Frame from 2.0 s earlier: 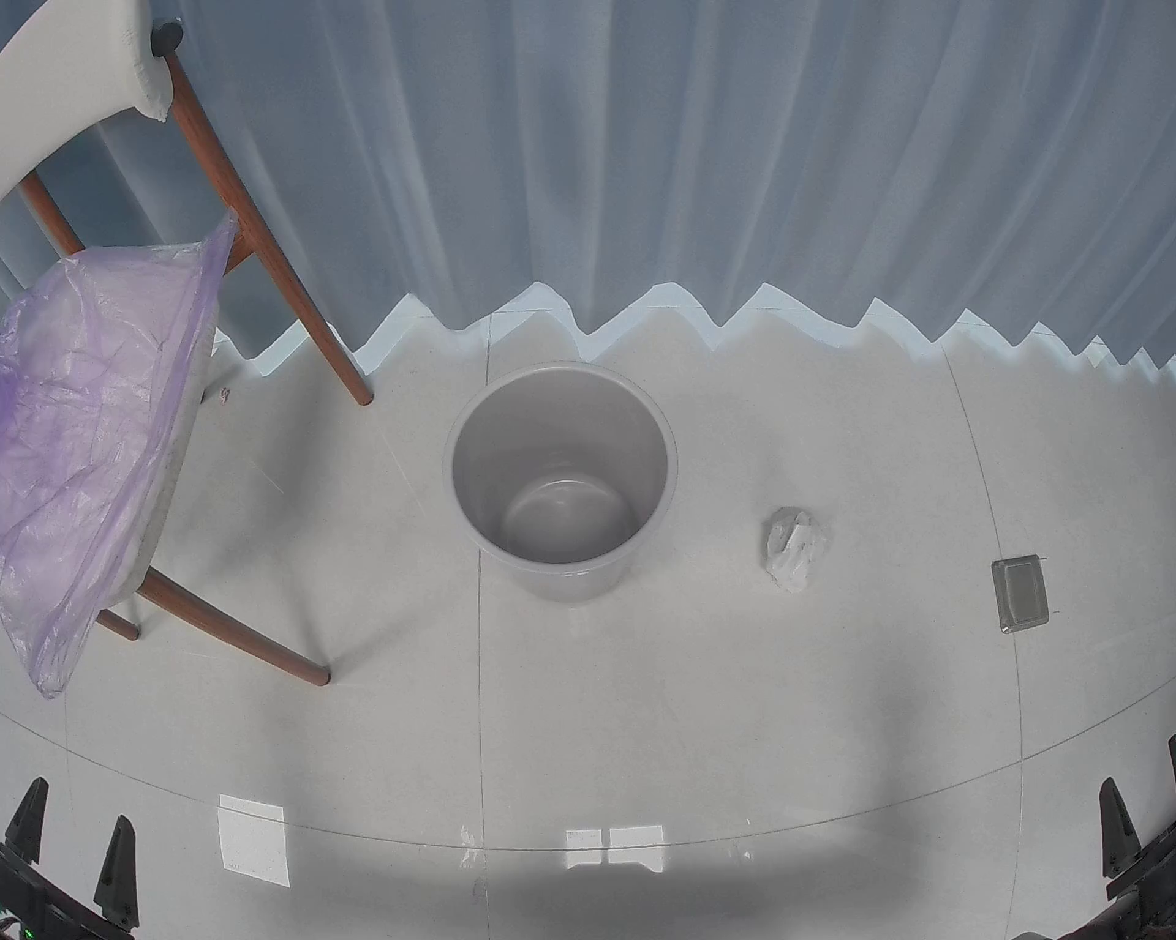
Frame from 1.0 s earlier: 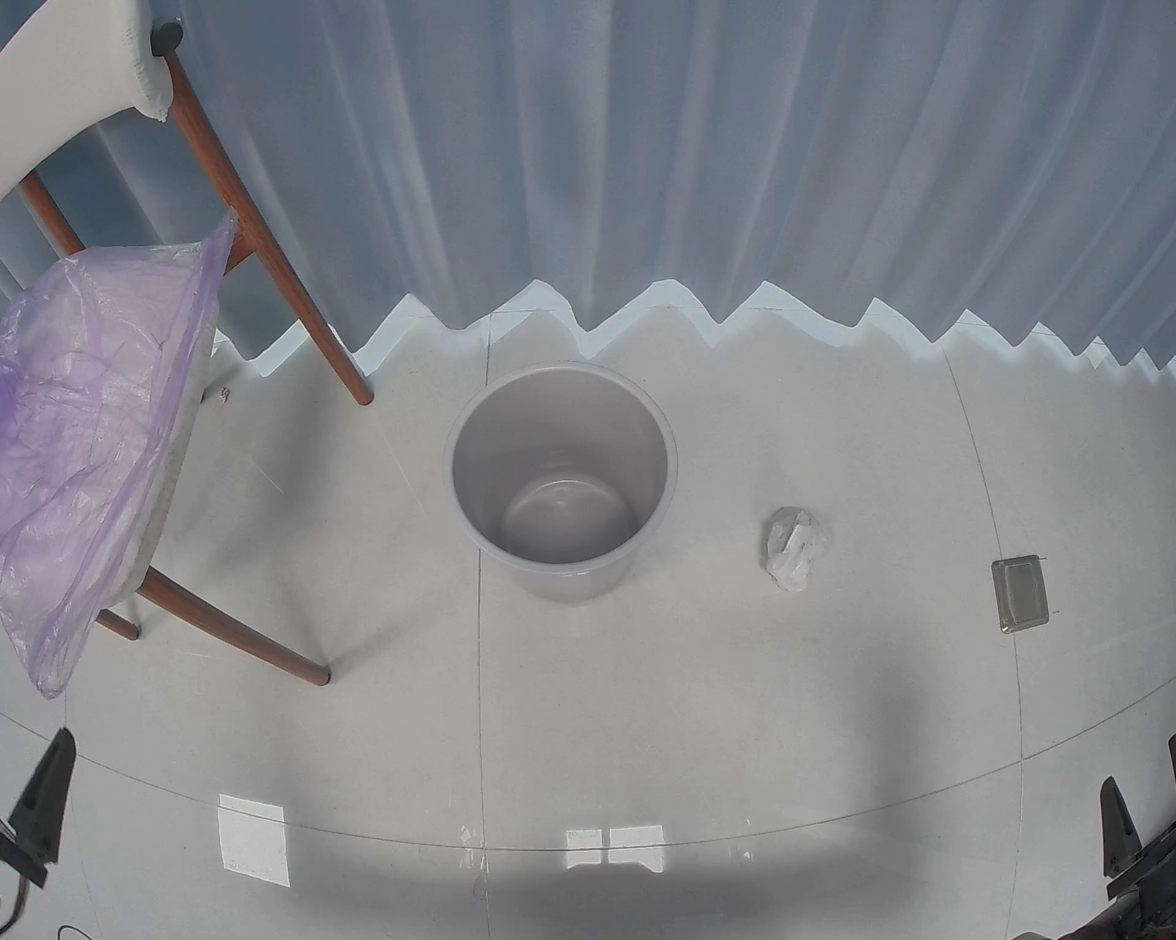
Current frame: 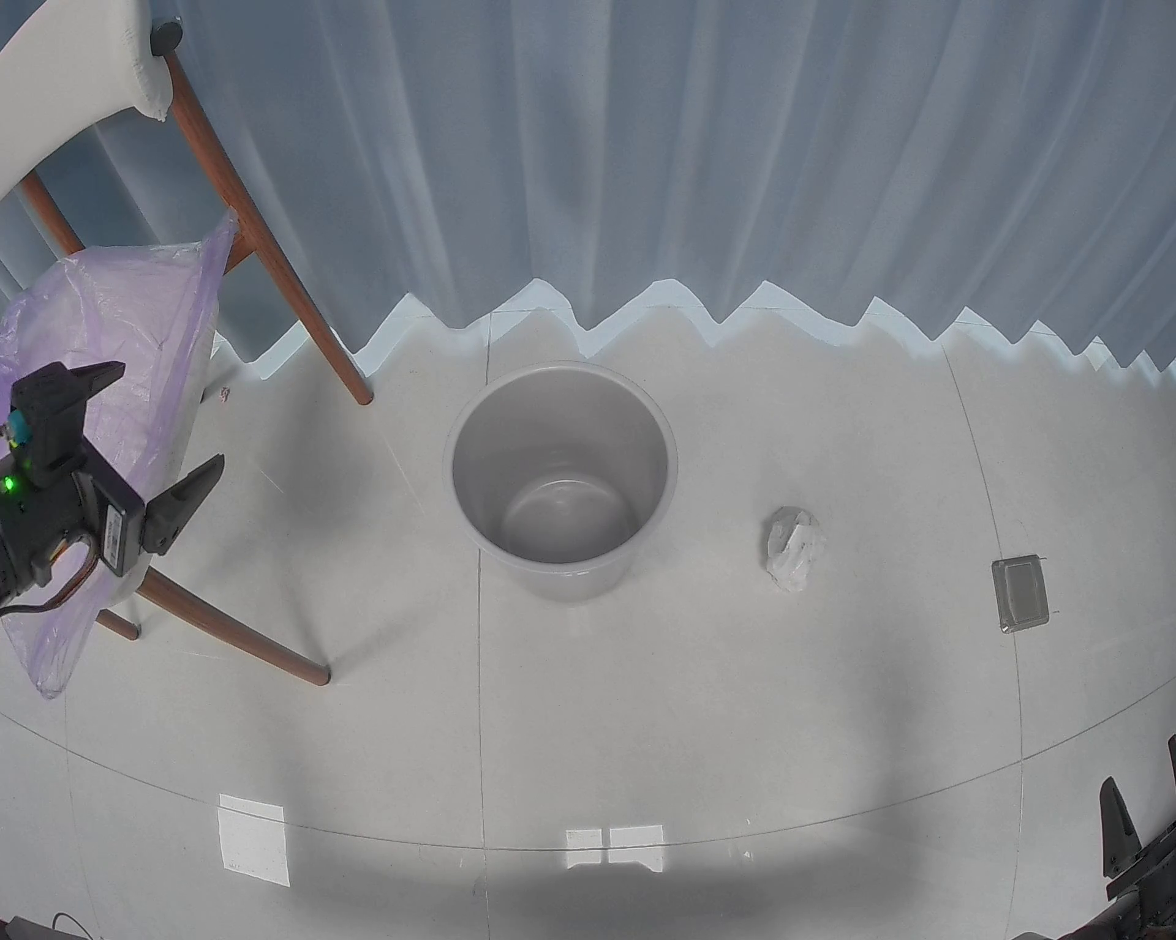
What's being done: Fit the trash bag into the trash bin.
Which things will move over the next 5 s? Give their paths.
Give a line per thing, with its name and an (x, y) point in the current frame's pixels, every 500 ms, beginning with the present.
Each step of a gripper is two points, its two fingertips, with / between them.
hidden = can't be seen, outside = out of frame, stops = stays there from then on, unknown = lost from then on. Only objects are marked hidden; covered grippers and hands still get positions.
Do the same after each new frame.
purple plastic trash bag: (92, 433) (92, 433) (92, 433) (92, 433) (94, 437) (100, 442) (112, 437) (181, 436) (350, 425) (483, 417) (544, 448)
robot's left gripper: (123, 371)/(216, 460) (113, 370)/(216, 426) (99, 388)/(193, 434) (104, 401)/(191, 446) (160, 425)/(165, 427) (173, 434)/(177, 435) (150, 363)/(153, 362) (269, 294)/(272, 292) (490, 189)/(493, 184) (593, 212)/(595, 207) (530, 296)/(533, 294)

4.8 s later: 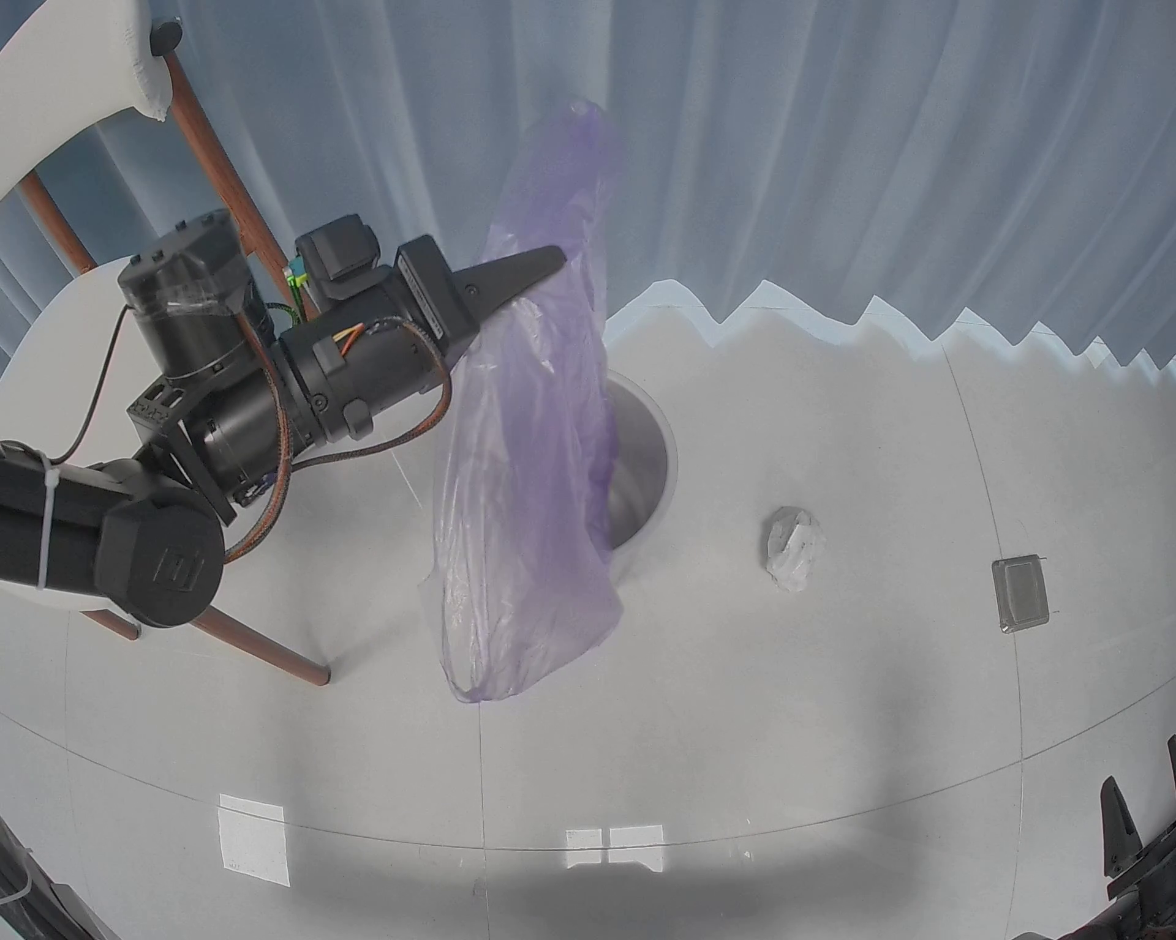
purple plastic trash bag: (531, 437) (563, 464) (544, 482) (513, 496) (481, 510) (495, 530) (508, 550) (519, 567) (522, 574) (532, 585) (543, 591)
robot's left gripper: (550, 260)/(552, 257) (524, 345)/(528, 344) (425, 346)/(429, 345) (427, 305)/(432, 304) (466, 382)/(472, 382) (503, 577)/(507, 581) (496, 599)/(501, 603) (484, 603)/(489, 608) (489, 624)/(493, 629) (514, 653)/(518, 658) (525, 665)/(529, 670)
robot's right gripper: (1111, 782)/(1171, 745) (1111, 783)/(1171, 745) (1110, 783)/(1171, 745) (1110, 783)/(1171, 745) (1110, 783)/(1171, 745) (1106, 787)/(1168, 746) outside (1064, 544)/(1066, 571) (849, 486)/(904, 529) (654, 496)/(764, 499) (551, 501)/(669, 500)

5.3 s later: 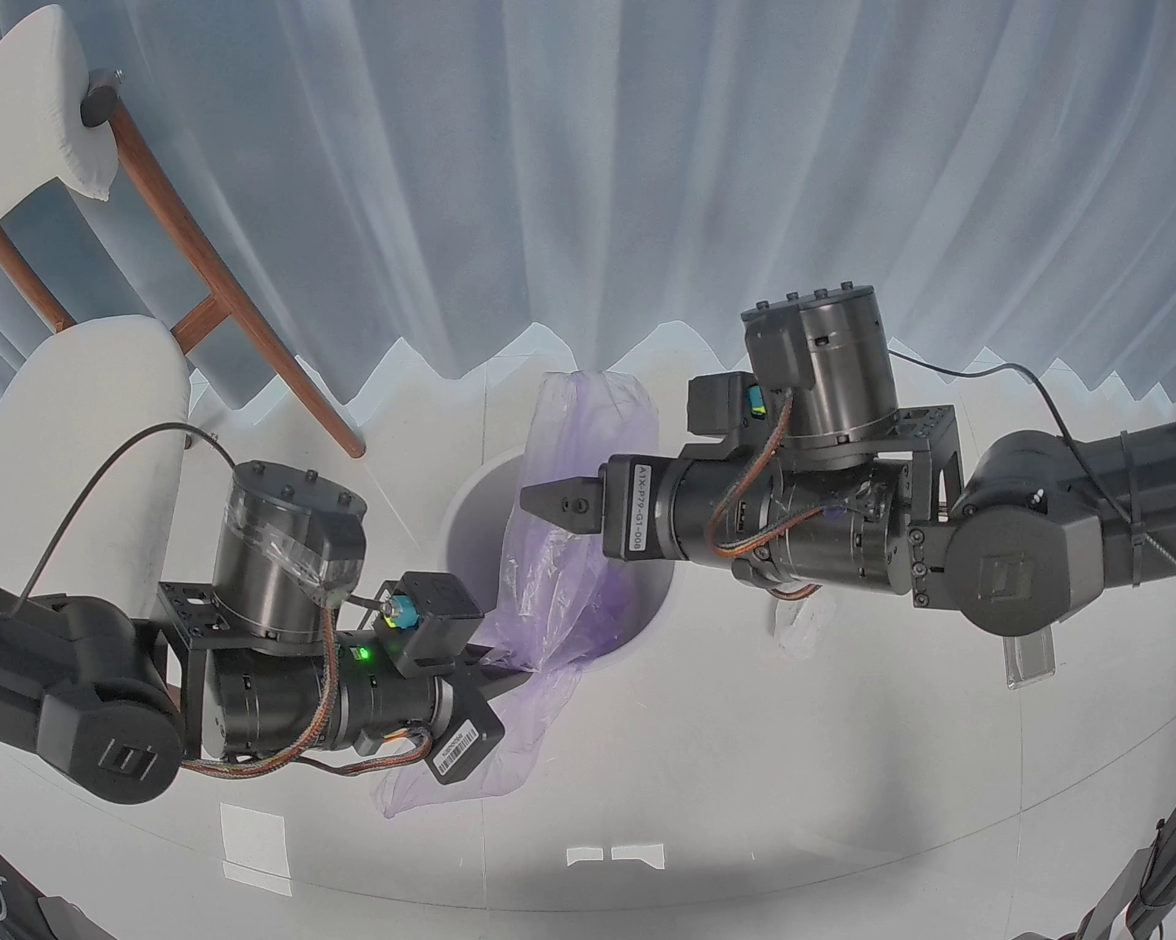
robot's left gripper: (524, 663)/(528, 668) (506, 668)/(510, 674) (467, 662)/(471, 668) (467, 652)/(471, 657) (467, 652)/(472, 657) (463, 656)/(467, 661) (458, 654)/(463, 659) (457, 641)/(461, 646) (458, 650)/(463, 655) (460, 651)/(465, 657) (459, 664)/(463, 670)
robot's right gripper: (531, 501)/(648, 504) (591, 497)/(598, 498) (623, 495)/(630, 497) (578, 476)/(693, 502) (557, 471)/(688, 492) (558, 499)/(685, 506) (630, 518)/(750, 523) (644, 521)/(762, 525) (644, 524)/(762, 527) (663, 532)/(722, 532) (678, 508)/(685, 507)

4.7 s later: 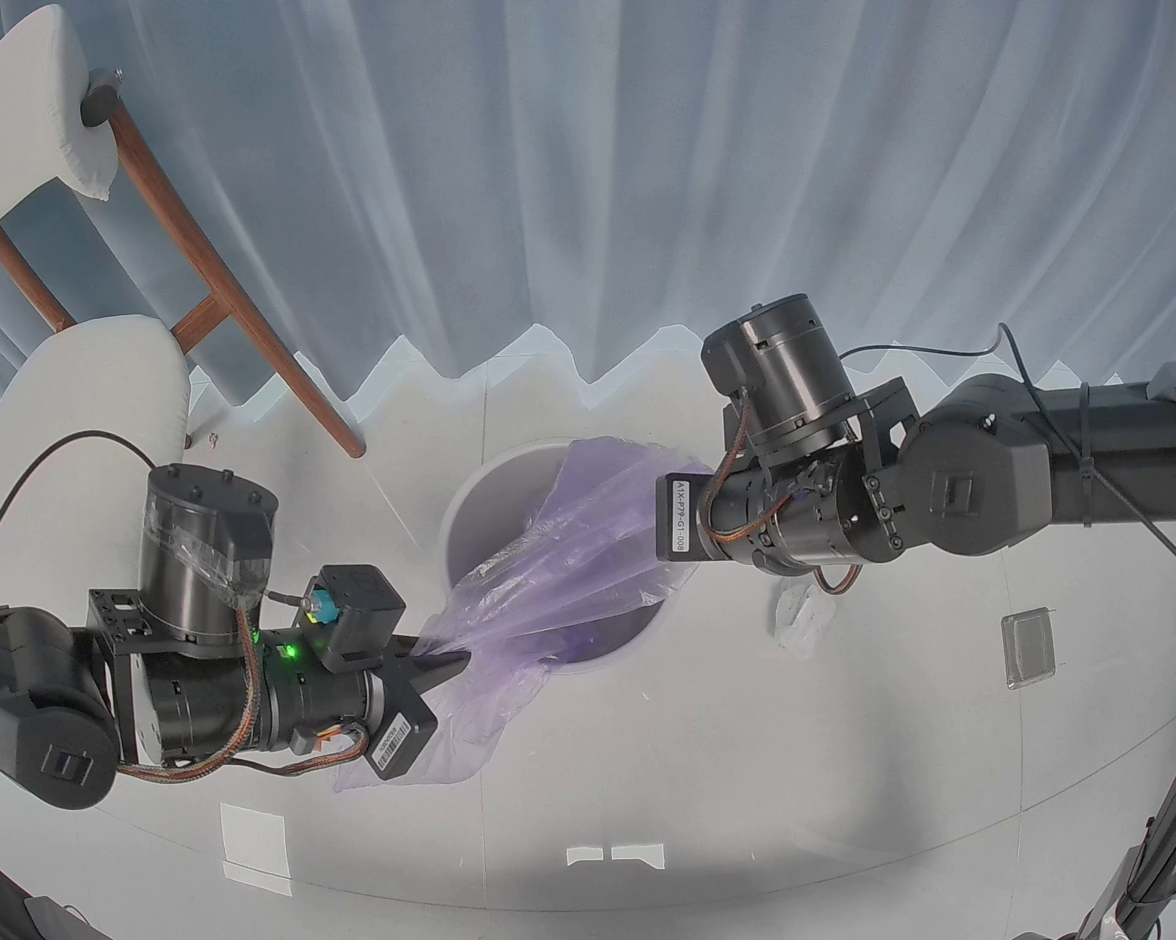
purple plastic trash bag: (540, 602) (526, 602) (516, 601) (529, 595) (545, 588) (531, 590) (521, 591) (523, 593) (526, 595) (532, 588) (542, 579)
robot's left gripper: (460, 653)/(465, 658) (453, 661)/(457, 666) (380, 674)/(384, 678) (385, 626)/(457, 694) (365, 596)/(462, 674) (287, 569)/(375, 619) (257, 590)/(343, 629) (309, 561)/(396, 592) (388, 542)/(482, 581) (409, 552)/(502, 589) (387, 561)/(477, 592)
robot's right gripper: (682, 528)/(689, 528) (670, 492)/(677, 492) (702, 498)/(708, 499) (696, 451)/(702, 451) (716, 445)/(722, 446) (732, 471)/(737, 472) (746, 463)/(751, 464) (752, 471)/(757, 471) (749, 468)/(754, 469) (758, 441)/(764, 442) (785, 451)/(790, 452)

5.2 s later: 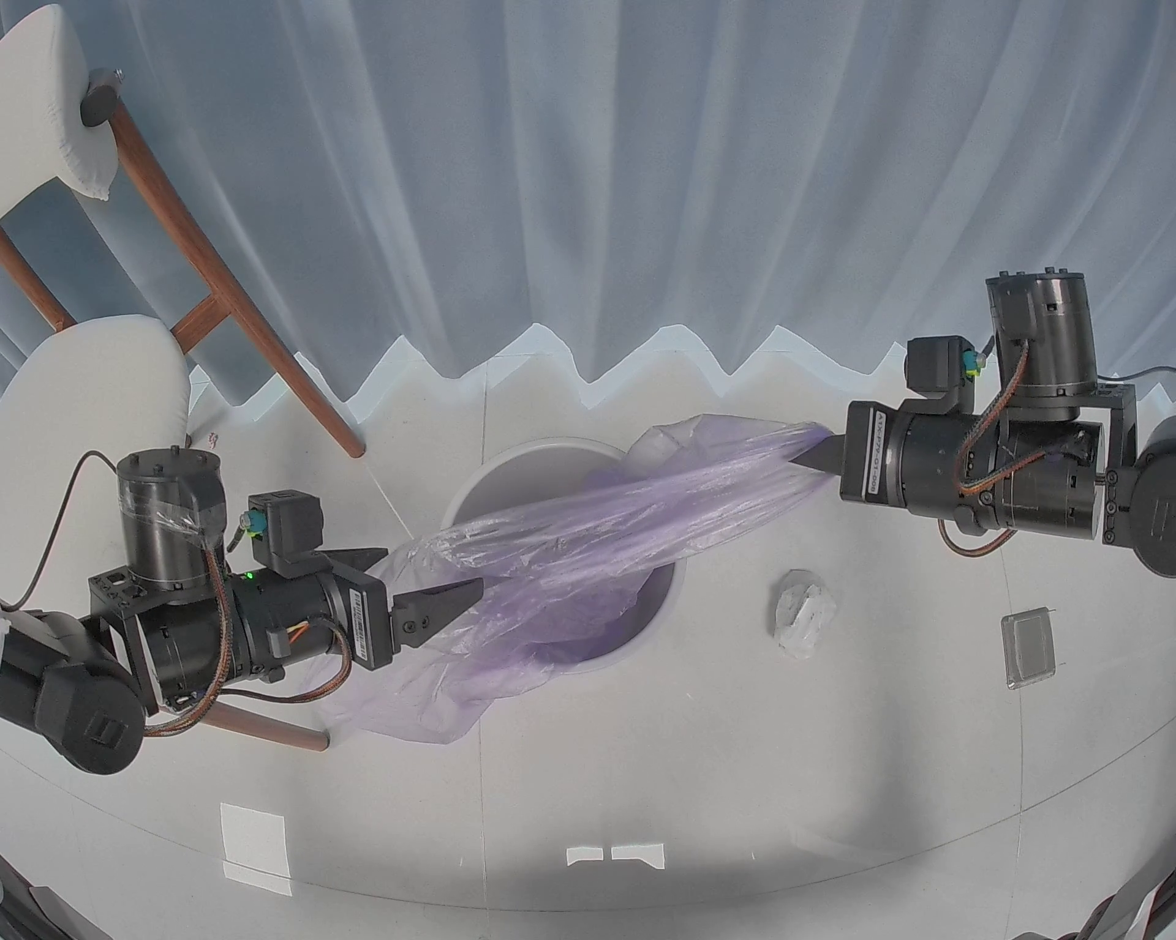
purple plastic trash bag: (548, 577) (548, 577) (561, 567) (575, 566) (589, 549) (596, 533) (606, 538) (617, 542) (617, 545) (602, 575) (579, 635)
robot's left gripper: (388, 554)/(477, 585) (368, 539)/(458, 561) (353, 573)/(442, 597) (338, 637)/(425, 660) (340, 662)/(421, 660) (352, 683)/(426, 656) (407, 716)/(485, 687) (445, 763)/(526, 730) (487, 745)/(508, 735) (447, 658)/(451, 657) (430, 583)/(434, 582)
robot's right gripper: (791, 456)/(796, 457) (794, 460)/(799, 461) (801, 405)/(806, 406) (798, 375)/(803, 376) (798, 330)/(802, 332) (804, 280)/(808, 284) (805, 284)/(809, 287) (798, 283)/(802, 287) (794, 280)/(798, 284) (784, 369)/(788, 372) (782, 460)/(786, 462)

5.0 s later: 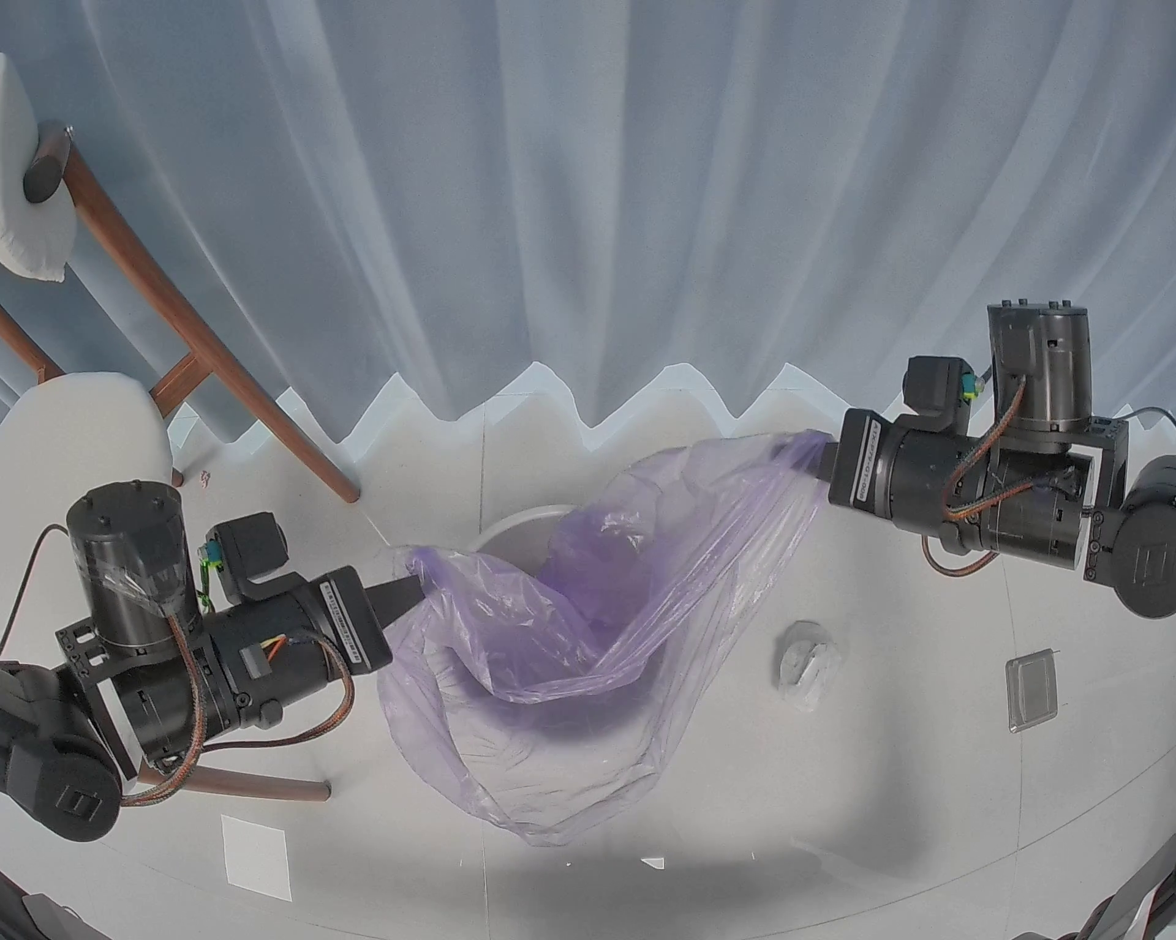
purple plastic trash bag: (579, 635) (570, 681) (588, 699) (597, 663) (574, 617) (550, 580) (546, 570) (546, 594) (550, 600) (549, 607) (545, 616)
robot's left gripper: (430, 583)/(434, 582) (442, 615)/(445, 612) (483, 679)/(487, 677) (520, 604)/(523, 601) (439, 522)/(442, 519) (386, 515)/(389, 512) (358, 570)/(361, 567) (370, 630)/(373, 628) (398, 601)/(401, 599) (393, 597)/(396, 595) (402, 613)/(405, 611)
robot's right gripper: (782, 460)/(786, 462) (778, 554)/(783, 555) (755, 589)/(760, 589) (732, 519)/(737, 520) (726, 458)/(730, 460) (728, 444)/(732, 445) (752, 444)/(756, 446) (750, 509)/(754, 510) (698, 470)/(766, 518) (592, 494)/(672, 563) (560, 461)/(640, 533)

